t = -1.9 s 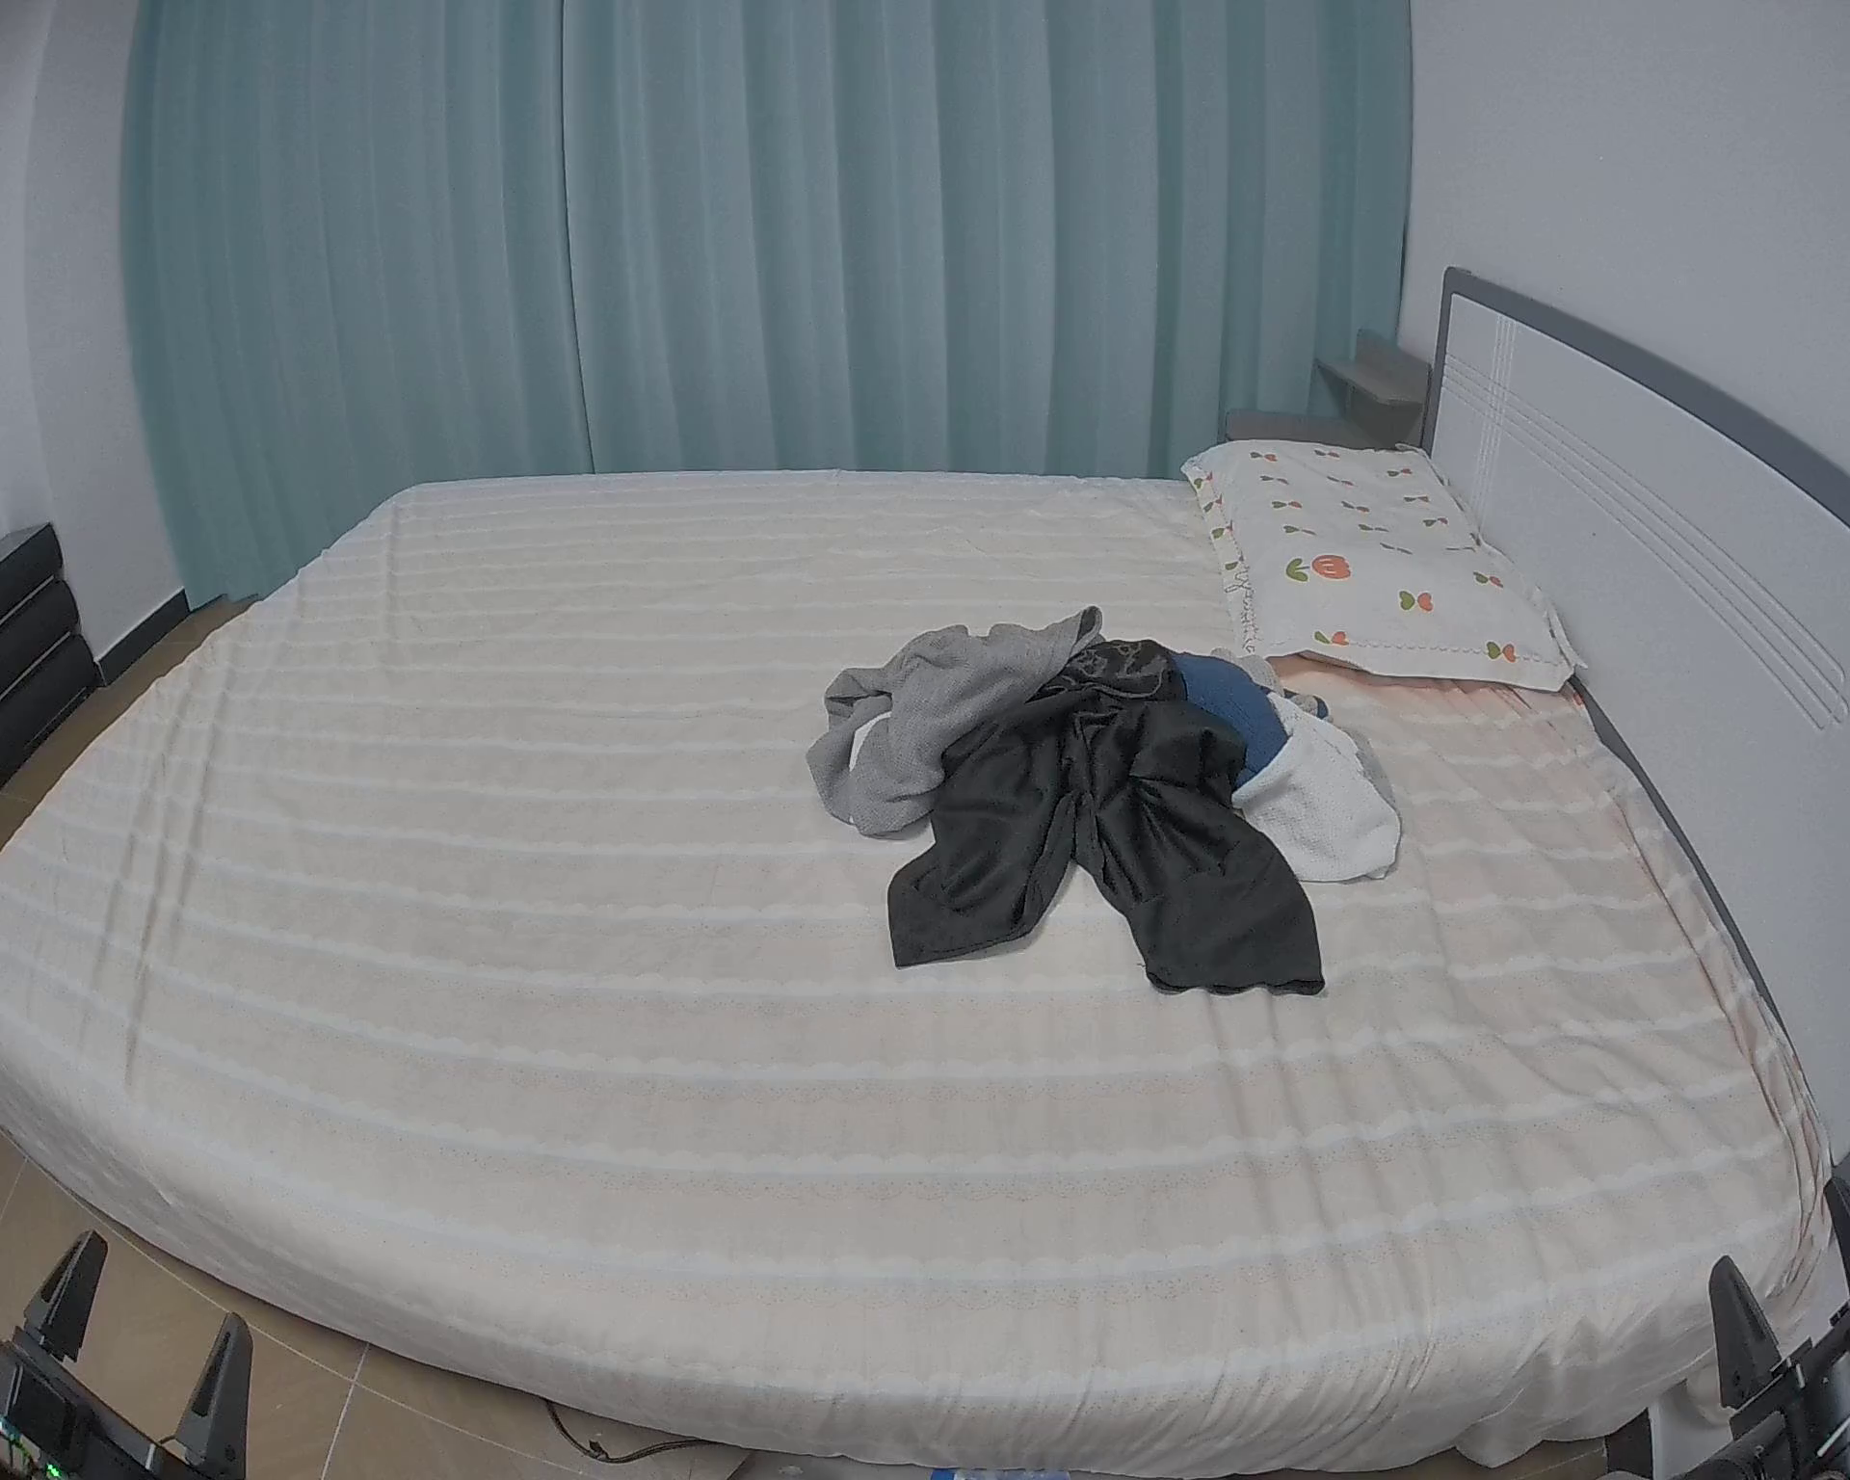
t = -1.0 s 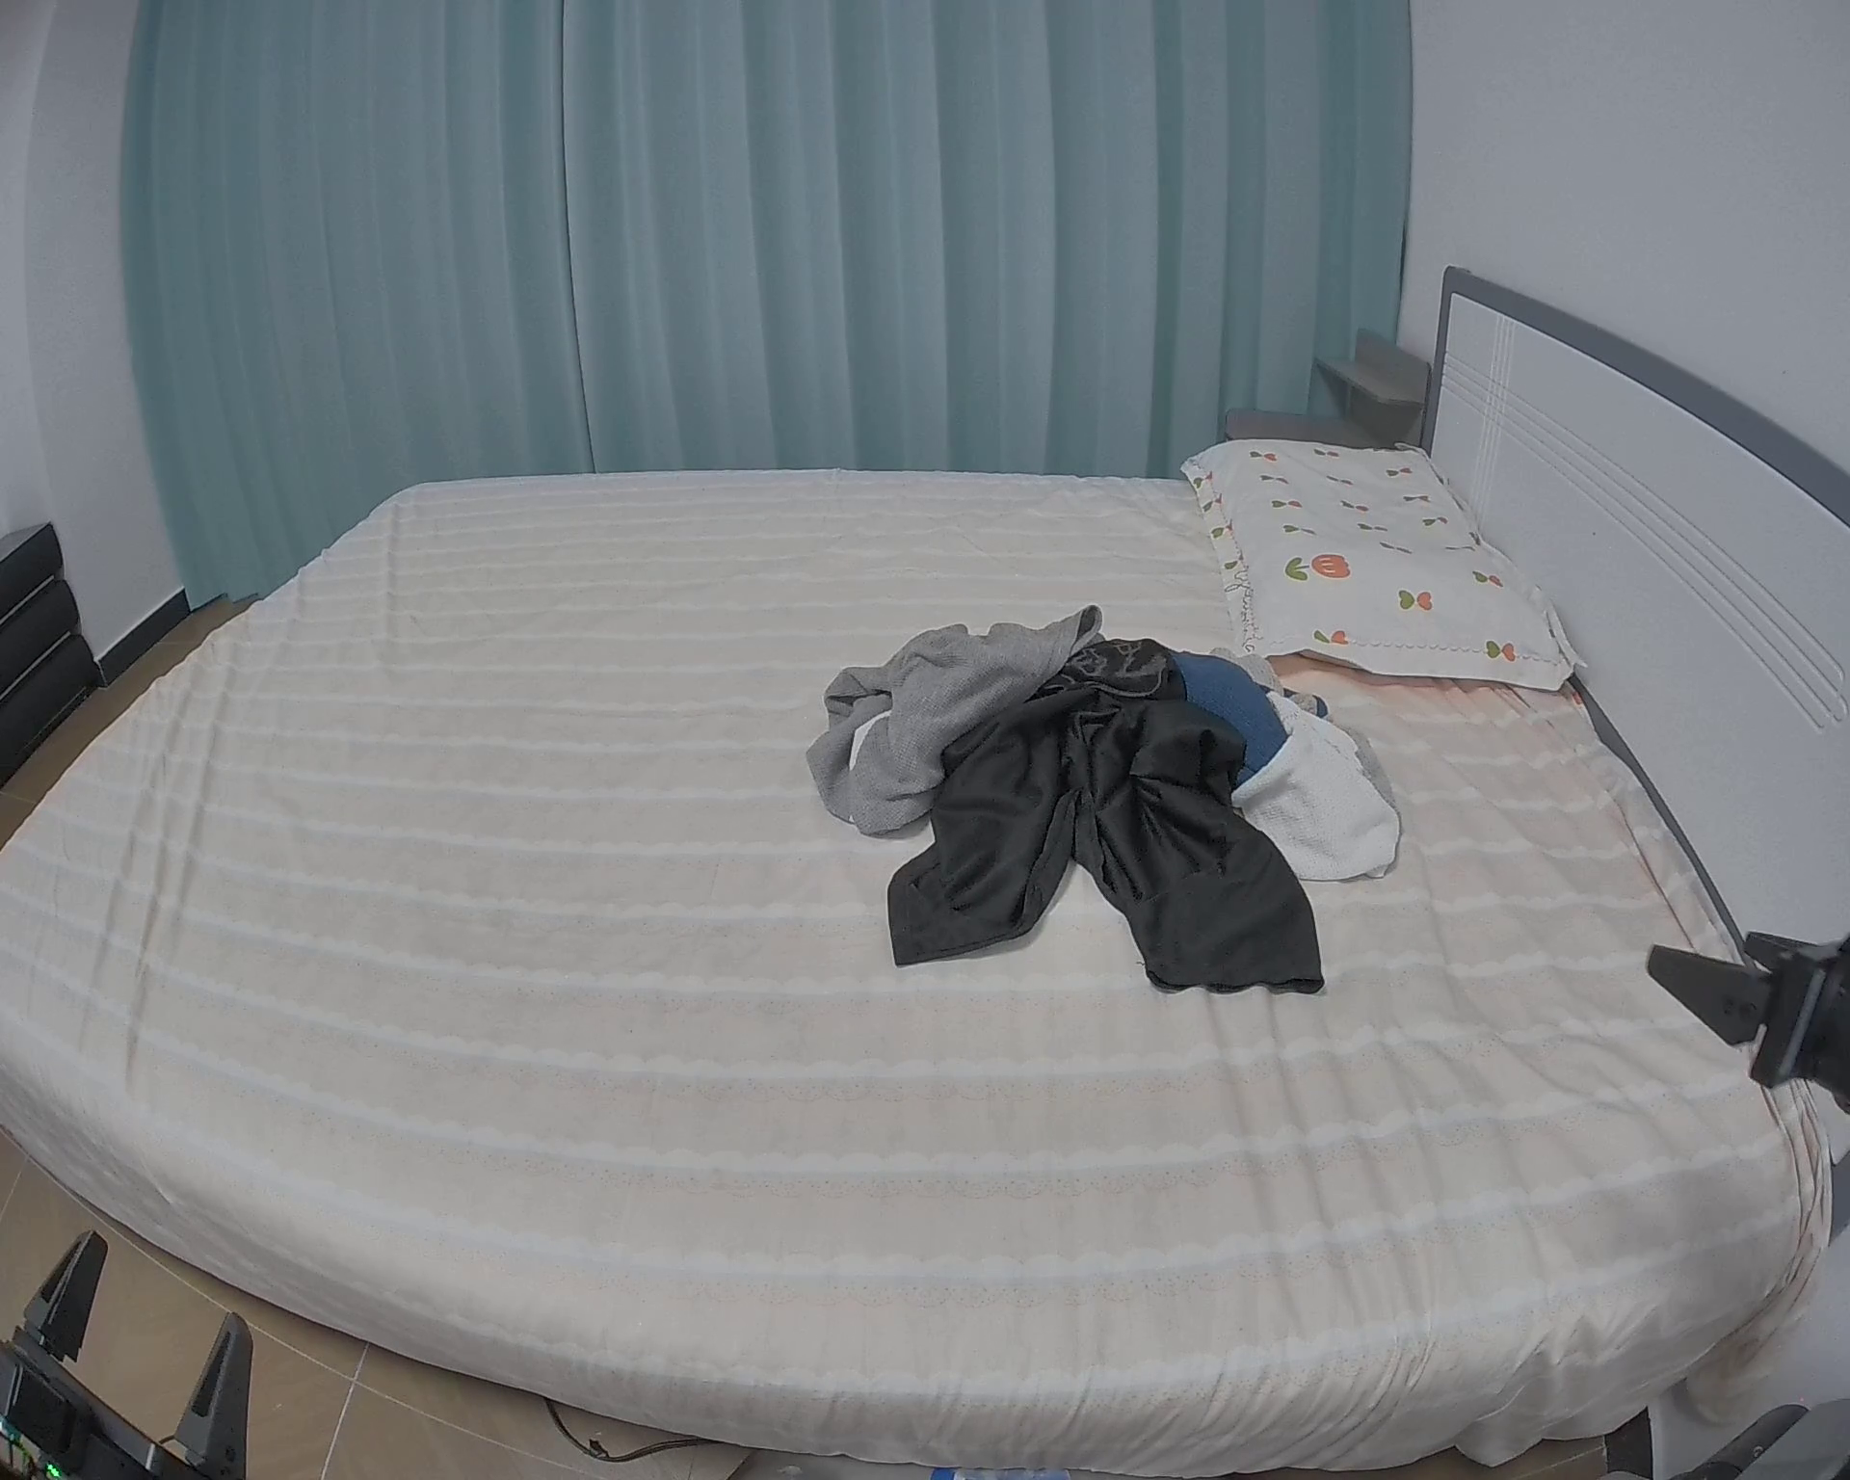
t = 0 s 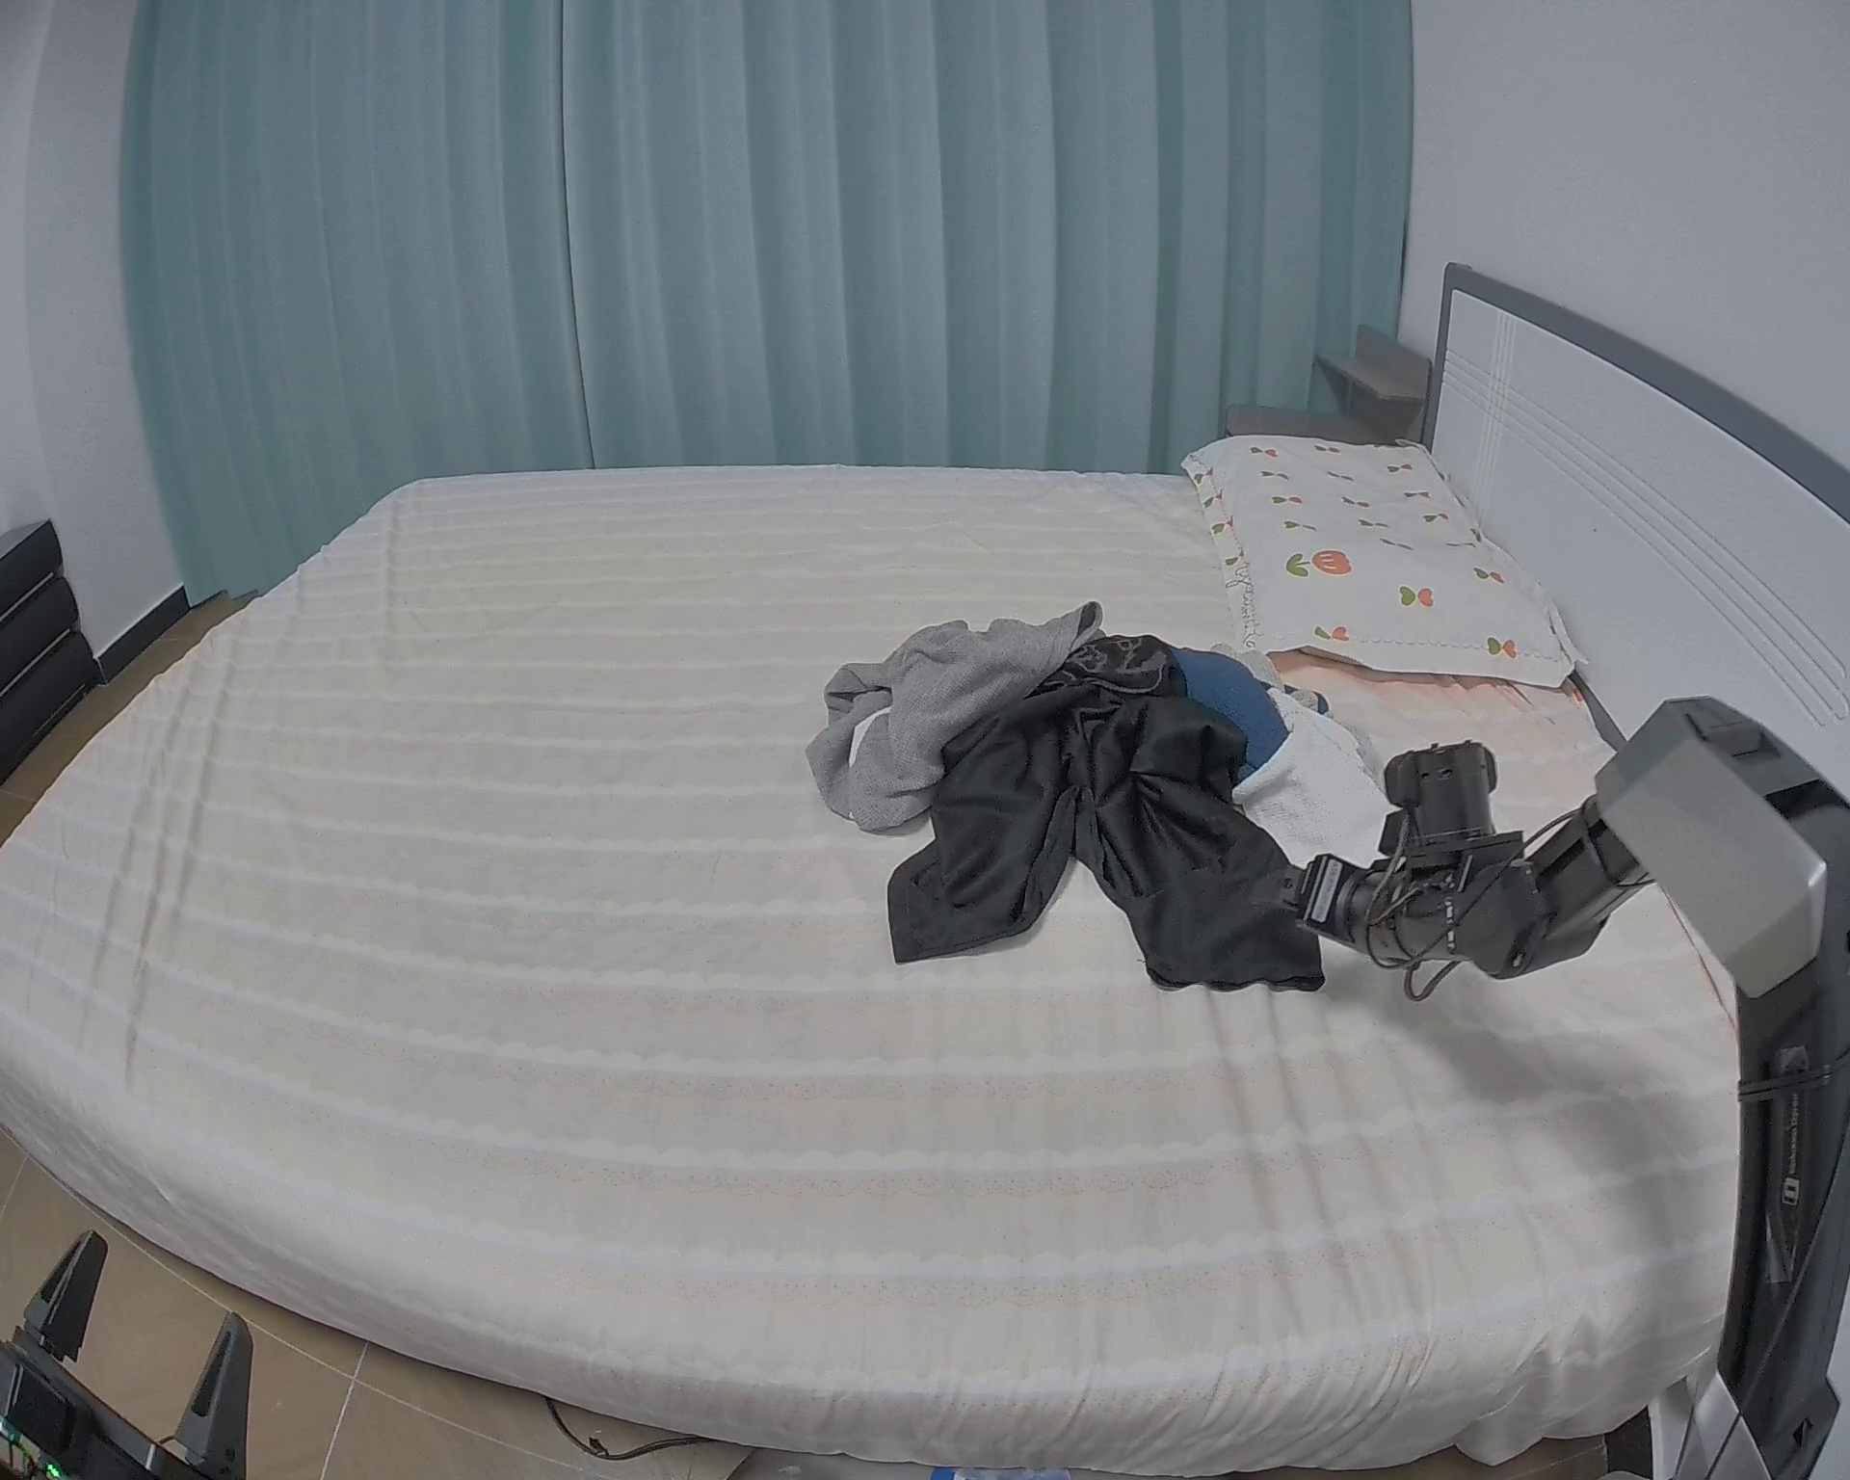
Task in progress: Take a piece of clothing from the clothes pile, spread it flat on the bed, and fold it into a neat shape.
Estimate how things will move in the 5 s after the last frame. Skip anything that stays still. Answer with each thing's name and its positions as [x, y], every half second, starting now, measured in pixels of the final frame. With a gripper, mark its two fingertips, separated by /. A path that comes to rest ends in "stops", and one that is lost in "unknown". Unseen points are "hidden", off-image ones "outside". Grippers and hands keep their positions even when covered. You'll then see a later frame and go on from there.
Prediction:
black T-shirt: [1107, 830] [1104, 831] [1102, 832] [1114, 837] [1138, 839] [1193, 826] [1237, 815] [1237, 814] [1237, 812] [1247, 806] [1259, 797]
robot's left gripper: [103, 1239]/[237, 1319] [103, 1239]/[238, 1319] [103, 1239]/[238, 1319] [103, 1239]/[238, 1319] [103, 1239]/[238, 1319] [110, 1238]/[248, 1321] [117, 1125]/[242, 1232] [352, 1060]/[480, 1136] [680, 1010]/[813, 1047] [895, 993]/[1020, 1026] [937, 947]/[1052, 966]
robot's right gripper: [1263, 882]/[1358, 922] [1236, 924]/[1293, 947] [1263, 931]/[1268, 934] [1298, 914]/[1304, 918] [1382, 731]/[1388, 736] [1448, 583]/[1452, 589] [1449, 559]/[1454, 565] [1446, 553]/[1450, 560] [1449, 548]/[1453, 555] [1454, 536]/[1458, 543] [1453, 518]/[1457, 525]

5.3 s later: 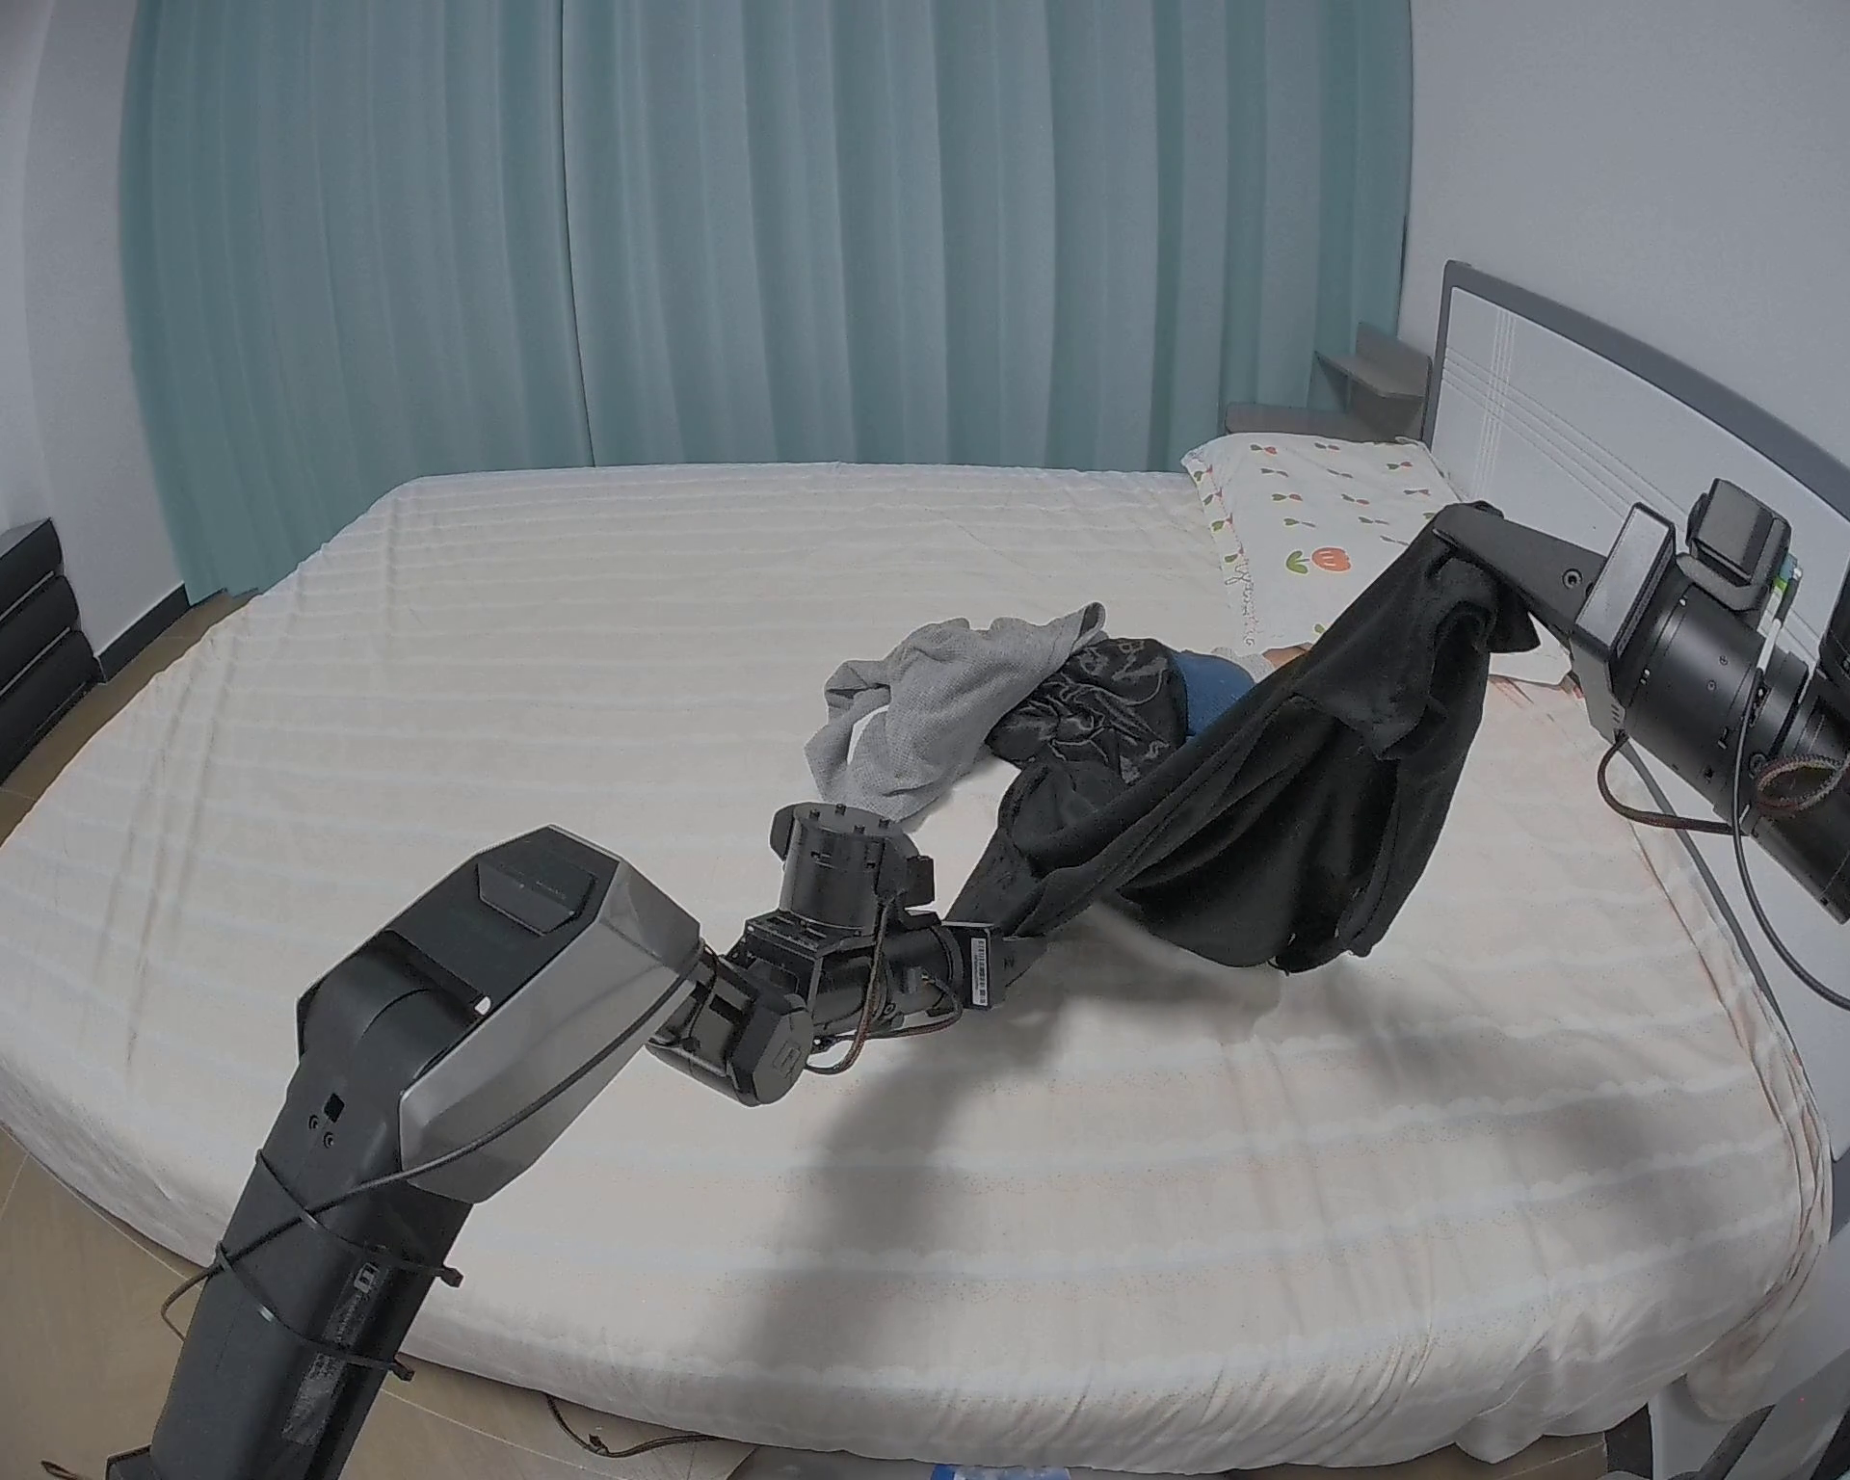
black T-shirt: [1266, 792] [1230, 798] [1193, 804] [1156, 809] [1113, 934] [1061, 922] [1049, 913] [1044, 908] stops
robot's left gripper: [968, 940]/[1036, 944] [975, 970]/[982, 970] [902, 869]/[911, 867] [743, 698]/[752, 693] [737, 832]/[745, 828] [728, 943]/[736, 939] [704, 918]/[712, 914] [668, 888]/[676, 883] [634, 856]/[641, 851] [595, 822]/[602, 817] [574, 808]/[581, 802]
robot's right gripper: [1460, 500]/[1464, 507] [1473, 531]/[1476, 538] [1428, 572]/[1432, 578] [1434, 477]/[1438, 484] [1337, 657]/[1343, 663] [1317, 693]/[1322, 698] [1308, 705]/[1313, 710] [1312, 693]/[1317, 698] [1319, 667]/[1325, 672] [1322, 643]/[1327, 648] [1316, 637]/[1322, 643]

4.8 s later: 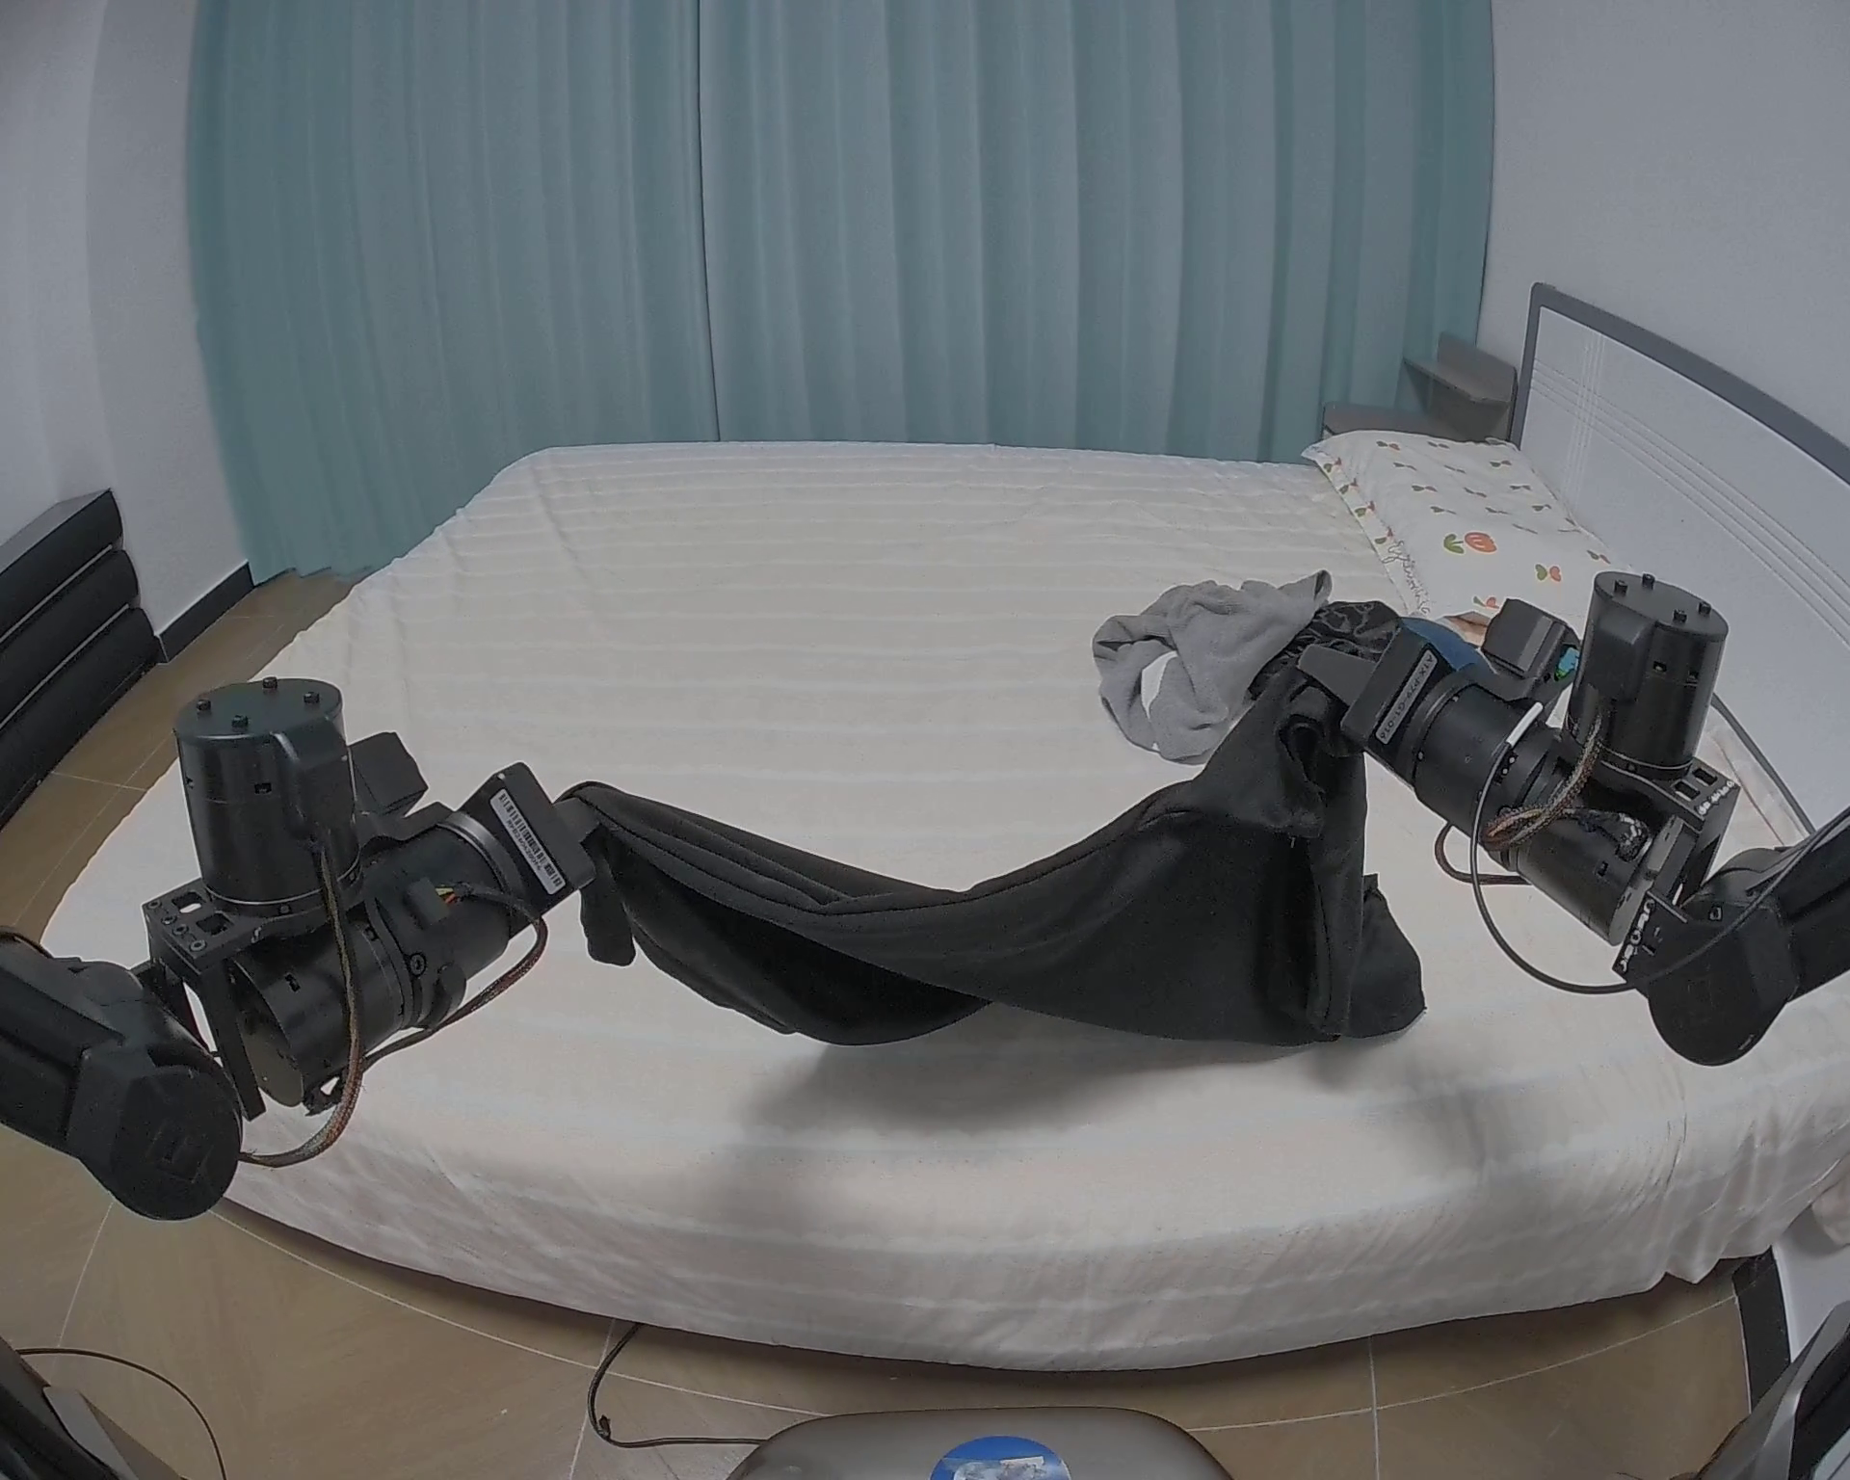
black T-shirt: [1044, 905] [1024, 907] [1004, 909] [981, 897] [942, 830] [974, 861] [968, 948] [949, 999] [939, 1067] [942, 1098] [942, 1098]
robot's left gripper: [585, 816]/[593, 810] [560, 794]/[567, 788] [529, 833]/[536, 828] [452, 820]/[459, 814] [434, 632]/[441, 624] [547, 587]/[555, 580] [595, 657]/[602, 652] [630, 708]/[636, 704] [624, 820]/[703, 766] [563, 918]/[645, 848] [555, 968]/[617, 872]
robot's right gripper: [1318, 644]/[1324, 649] [1309, 635]/[1315, 641] [1353, 676]/[1359, 682] [1465, 606]/[1469, 613] [1493, 332]/[1497, 342] [1356, 392]/[1362, 399] [1311, 467]/[1317, 473] [1289, 589]/[1295, 594] [1244, 678]/[1281, 706] [1262, 762]/[1336, 833] [1247, 775]/[1316, 859]

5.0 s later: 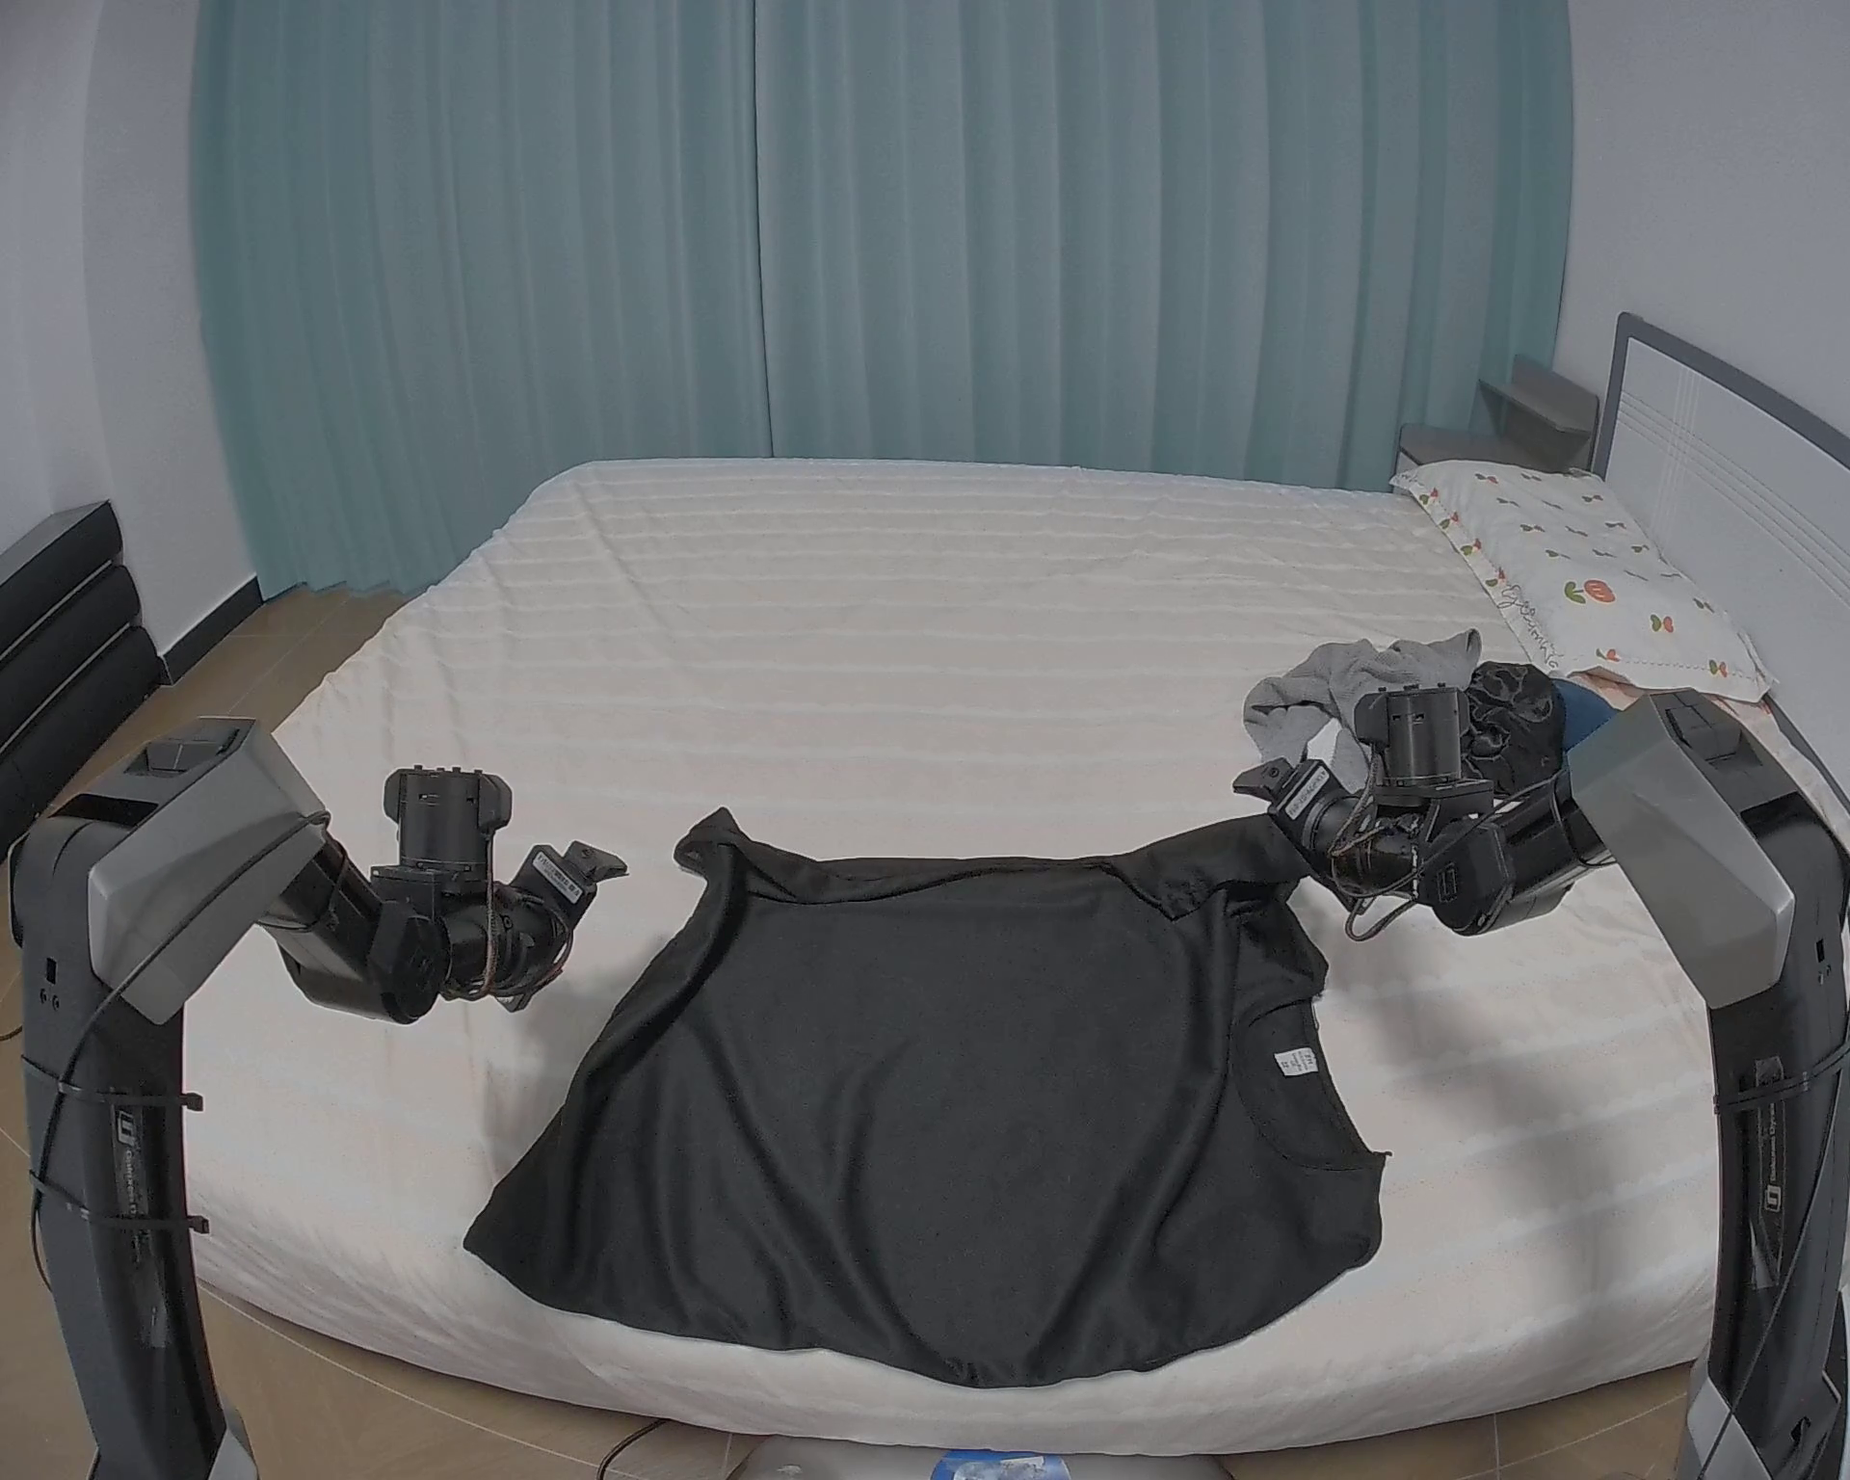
black T-shirt: [942, 1098] [942, 1098] [942, 1098] [942, 1098] [942, 1098] [942, 1098] [931, 1098] [911, 1108] [907, 1117] [906, 1126] [903, 1132]
robot's left gripper: [555, 968]/[617, 872] [551, 992]/[604, 885] [547, 992]/[600, 885] [547, 994]/[600, 887] [536, 997]/[590, 892] [529, 1016]/[592, 917] [532, 1012]/[594, 912] [533, 1002]/[591, 899] [537, 977]/[594, 874] [564, 926]/[625, 831] [631, 903]/[689, 824]
robot's right gripper: [1247, 775]/[1316, 859] [1195, 798]/[1271, 879] [1229, 817]/[1233, 822] [1238, 736]/[1242, 741] [1246, 791]/[1313, 868] [1297, 856]/[1360, 935] [1303, 850]/[1365, 932] [1300, 850]/[1362, 931] [1296, 854]/[1359, 935] stops

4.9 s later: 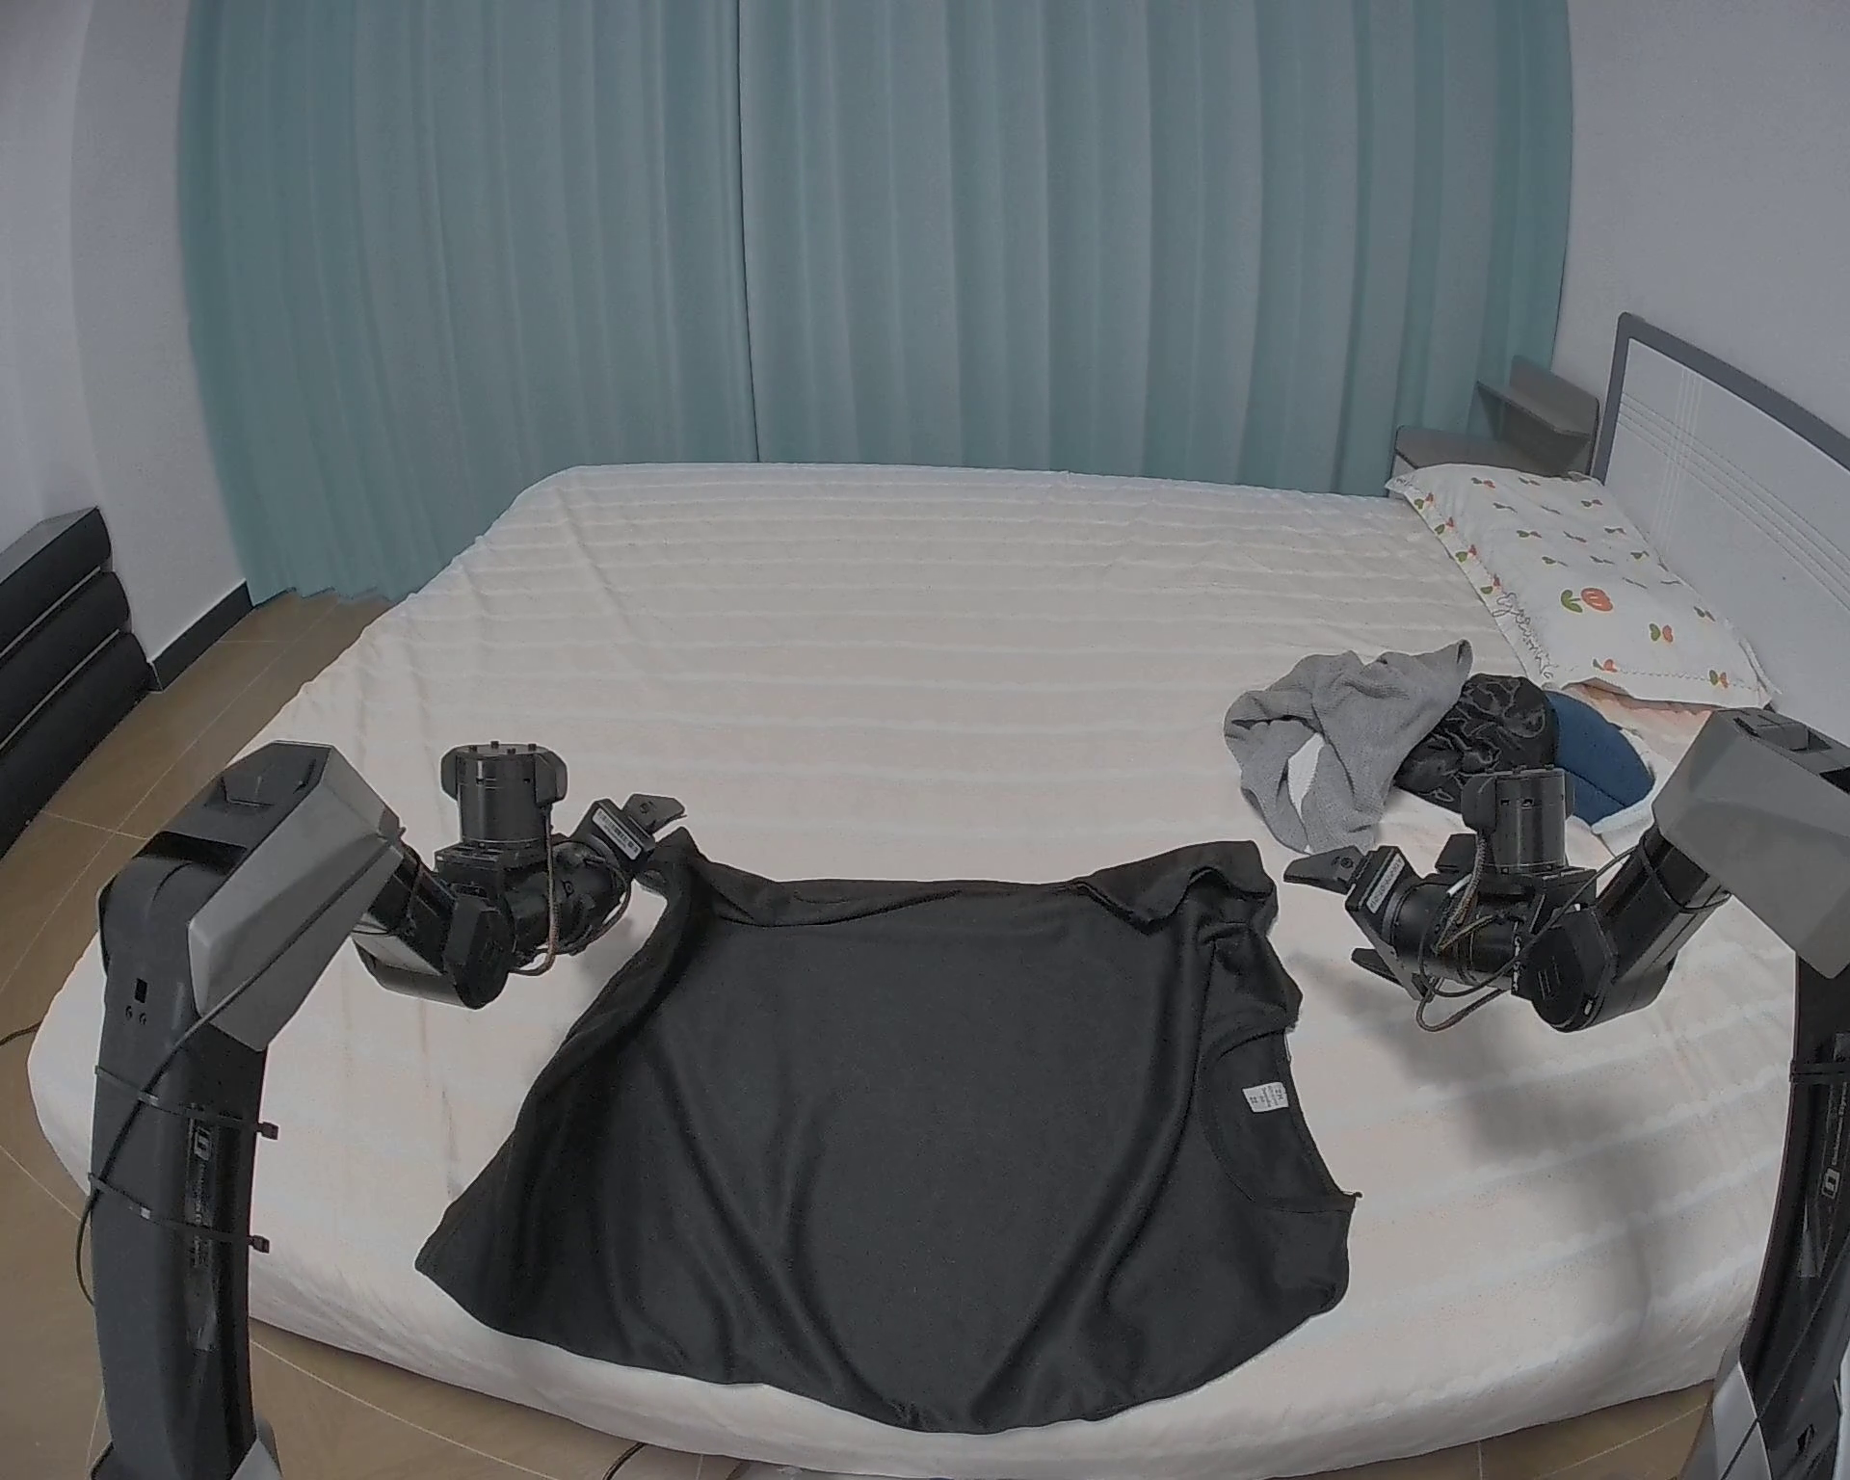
black T-shirt: [905, 1133] [893, 1127] [879, 1116] [879, 1118] [879, 1119] [893, 1082] [887, 1084] [884, 1087] [884, 1087] [905, 1023] [905, 986]
robot's left gripper: [617, 900]/[680, 814] [640, 835]/[643, 831] [608, 800]/[612, 796] [596, 817]/[600, 813] [593, 820]/[597, 816] [585, 807]/[589, 803] [562, 844]/[618, 789] [514, 901]/[584, 828] [454, 1032]/[525, 946] [445, 1128]/[516, 1037] [452, 1144]/[525, 1058]
robot's right gripper: [1294, 861]/[1357, 942] [1288, 870]/[1352, 950] [1264, 891]/[1329, 967] [1210, 876]/[1281, 947] [1224, 896]/[1230, 900] [1252, 783]/[1256, 787] [1220, 801]/[1276, 850] [1249, 829]/[1318, 899] [1301, 919]/[1370, 1003] [1319, 969]/[1388, 1052] [1313, 980]/[1385, 1061]

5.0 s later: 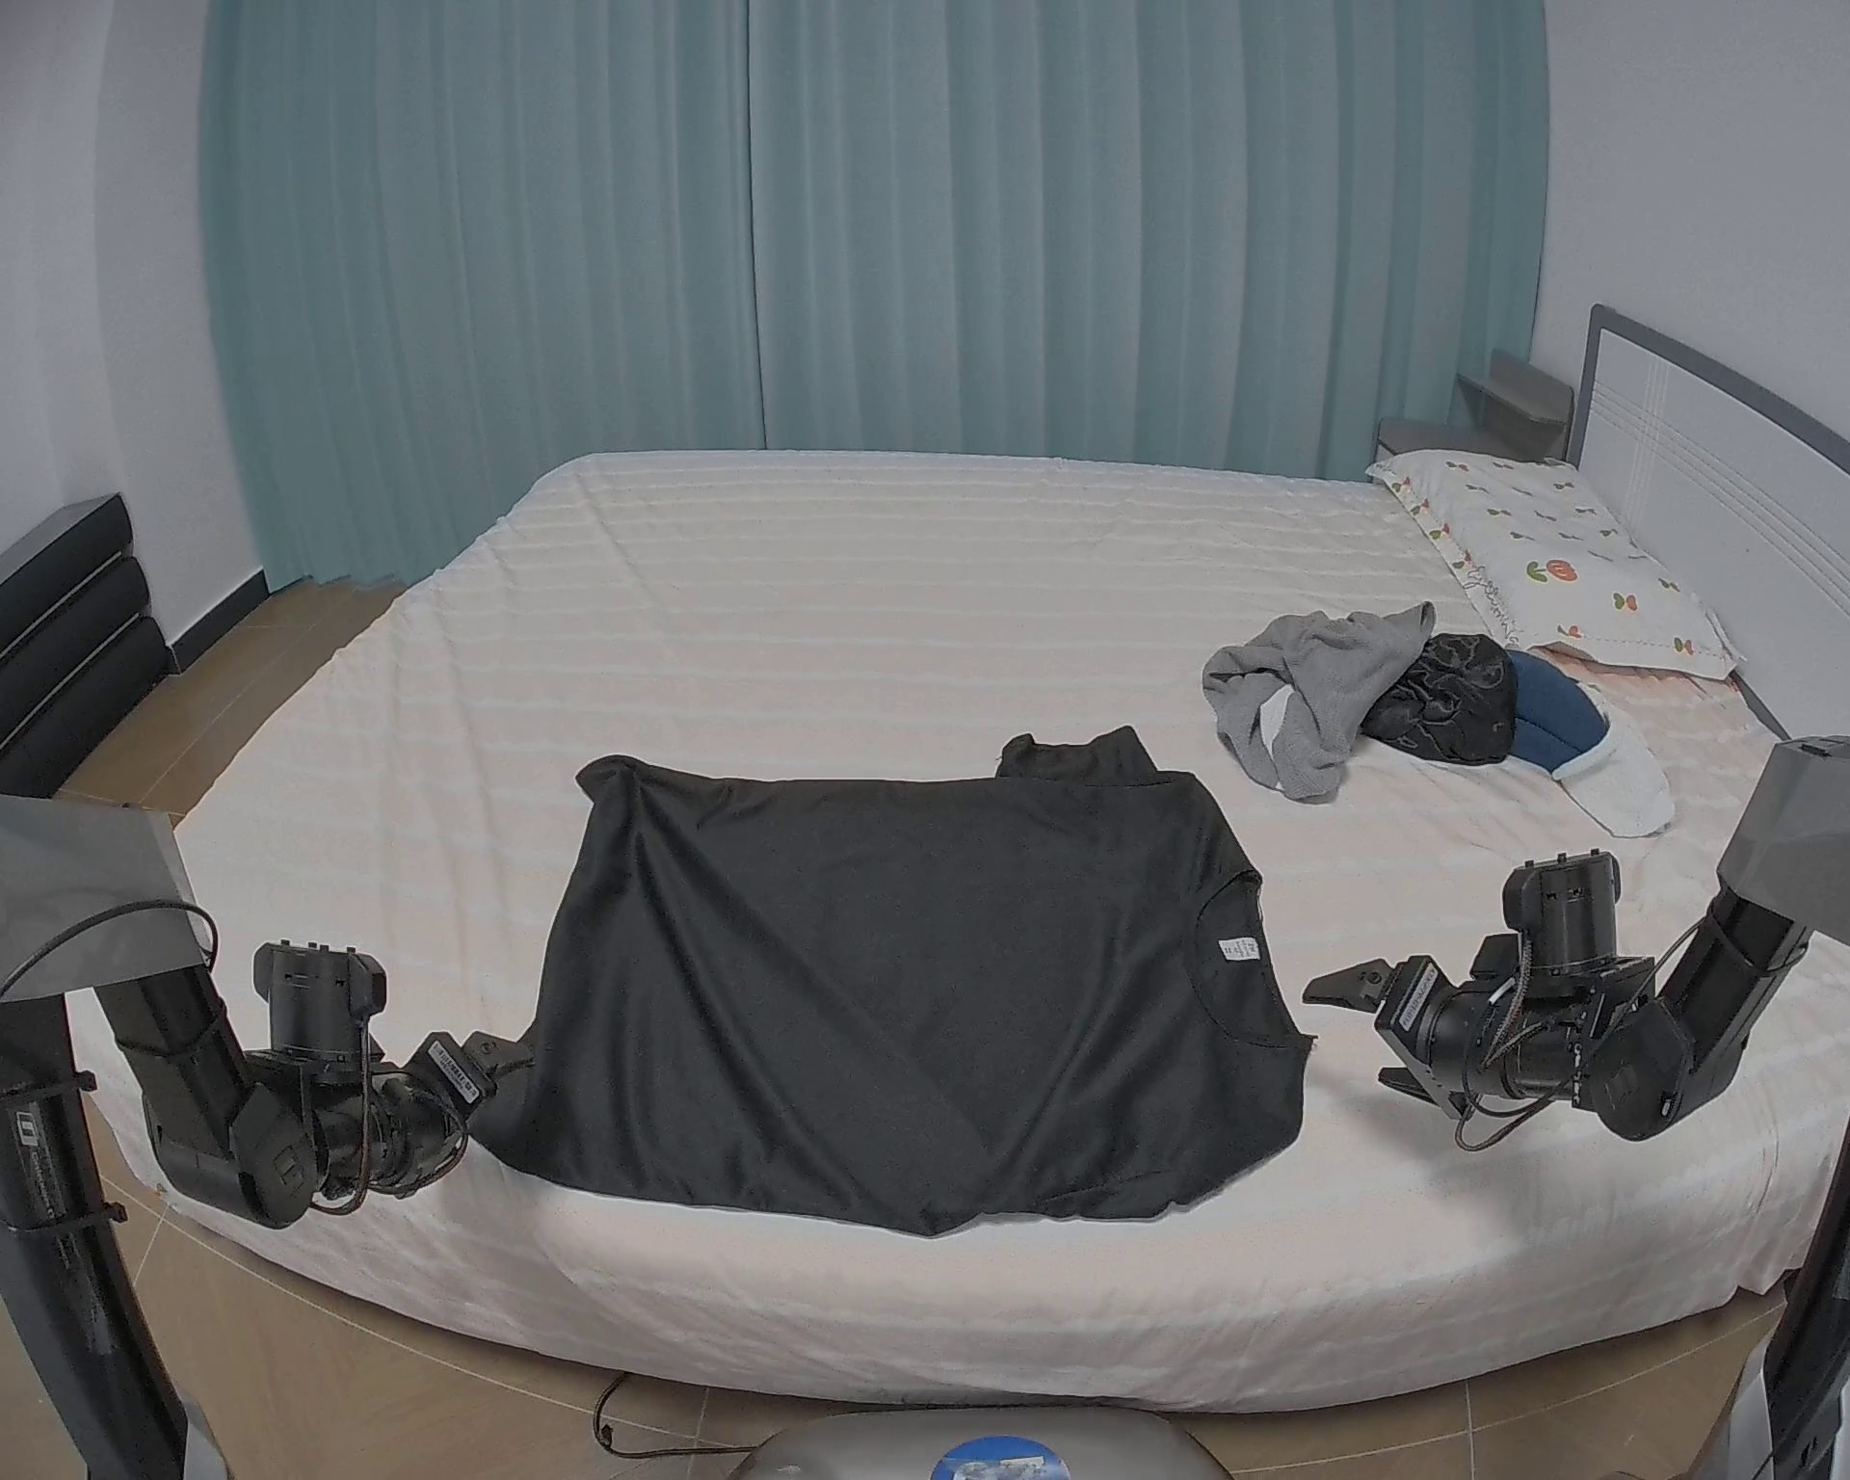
black T-shirt: [905, 986] [904, 986] [901, 986] [899, 981] [899, 956] [899, 932] stops
robot's left gripper: [452, 1144]/[525, 1058] [473, 1099]/[492, 1077] [462, 1106]/[466, 1102] [457, 1104]/[461, 1100] [448, 1024]/[452, 1018] [429, 959]/[431, 953] [432, 981]/[434, 974] [435, 992]/[437, 986] stops
robot's right gripper: [1313, 980]/[1385, 1061] [1299, 988]/[1373, 1065] [1253, 1045]/[1337, 1104] [1250, 1051]/[1271, 1066] [1253, 938]/[1257, 942] [1231, 829]/[1236, 833] [1175, 825]/[1220, 862] [1179, 857]/[1260, 924] [1141, 982]/[1230, 1047] [1083, 1014]/[1180, 1071] [1126, 1042]/[1149, 1054]

